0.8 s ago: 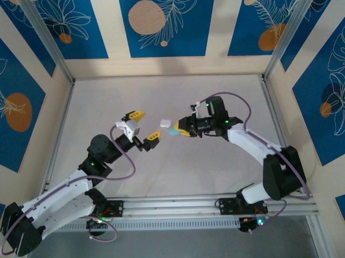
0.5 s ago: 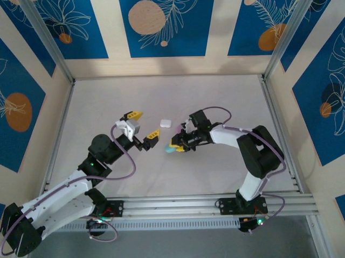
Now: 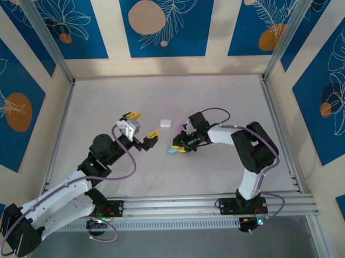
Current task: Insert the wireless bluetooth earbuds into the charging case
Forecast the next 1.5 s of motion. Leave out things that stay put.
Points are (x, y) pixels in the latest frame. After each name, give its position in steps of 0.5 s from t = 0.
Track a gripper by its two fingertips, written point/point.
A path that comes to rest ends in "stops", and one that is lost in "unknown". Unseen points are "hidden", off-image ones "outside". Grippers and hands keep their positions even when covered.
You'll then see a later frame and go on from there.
robot's left gripper: (141, 115)/(157, 129) (137, 114)/(155, 127) (97, 115)/(119, 115) (100, 128)/(119, 129)
robot's right gripper: (173, 146)/(176, 148) (188, 138)/(199, 142) (229, 123)/(243, 126) (213, 122)/(224, 119)

